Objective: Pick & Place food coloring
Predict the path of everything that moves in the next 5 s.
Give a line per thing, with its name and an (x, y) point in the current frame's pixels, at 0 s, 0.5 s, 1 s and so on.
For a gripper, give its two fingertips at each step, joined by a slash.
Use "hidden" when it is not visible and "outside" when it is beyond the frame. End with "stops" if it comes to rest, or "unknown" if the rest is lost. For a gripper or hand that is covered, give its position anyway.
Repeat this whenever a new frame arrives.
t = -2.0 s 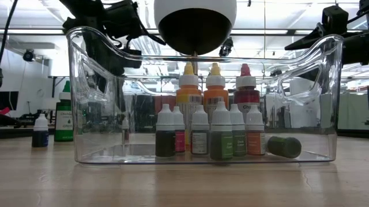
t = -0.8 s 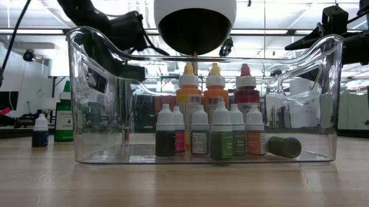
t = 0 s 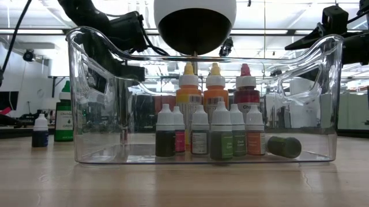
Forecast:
small dropper bottle with red label: (125, 130) (123, 113) (97, 83) (120, 76) (154, 74) (188, 71) (189, 97) (188, 113) (185, 124) (183, 131) (183, 131)
robot's left gripper: (129, 123)/(130, 123) (127, 101)/(128, 101) (101, 70)/(101, 69) (123, 34)/(123, 32) (173, 41)/(174, 39) (195, 58)/(198, 55) (199, 83)/(201, 81) (191, 104)/(194, 103) (194, 103)/(199, 101) (193, 103)/(198, 102) (194, 51)/(199, 44)

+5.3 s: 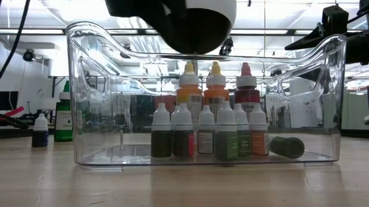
small dropper bottle with blue label: (40, 131) (40, 131) (40, 131) (40, 131) (40, 131) (40, 131) (41, 131) (42, 131) (47, 125) (62, 90) (63, 43)
robot's left gripper: (174, 30)/(184, 13) (120, 23)/(134, 11) (81, 49)/(95, 44) (44, 94)/(64, 94) (33, 120)/(54, 122) (34, 128)/(51, 129) (39, 128)/(47, 129) (44, 128)/(52, 128) (49, 126)/(52, 126) (64, 86)/(66, 86) (64, 38)/(64, 36)

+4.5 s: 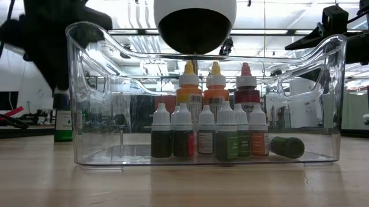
small dropper bottle with blue label: (62, 93) (62, 45) (74, 10) (119, 7) (144, 32) (161, 61) (163, 91) (159, 115) (161, 124) hidden hidden
robot's left gripper: (64, 90)/(66, 89) (64, 41)/(64, 40) (77, 5)/(77, 2) (118, 1)/outside (151, 17)/(152, 14) (164, 52)/(166, 50) (167, 84)/(169, 83) (162, 103)/(164, 103) (166, 117)/(168, 117) (167, 117)/(170, 117) (164, 119)/(169, 118)

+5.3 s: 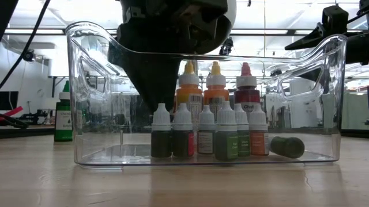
robot's left gripper: (164, 113)/(169, 112) (148, 79)/(168, 68) (125, 21)/outside outside outside outside outside outside outside outside outside

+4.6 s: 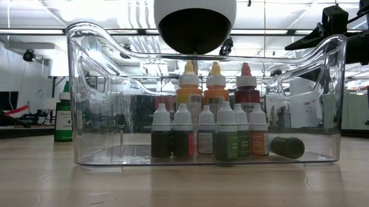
small black dropper bottle: hidden hidden hidden hidden hidden hidden (131, 9) (143, 42) (150, 73) (149, 102) (152, 121)
robot's left gripper: outside outside outside outside outside outside outside (146, 43)/(148, 40) (152, 69)/(154, 67) (153, 104)/(155, 103) (153, 120)/(156, 120)

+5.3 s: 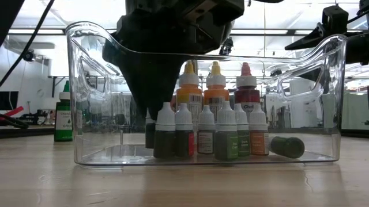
robot's left gripper: (156, 119)/(161, 119) (154, 113)/(160, 112) (148, 61)/(166, 44) (117, 7)/outside outside outside outside outside outside outside outside

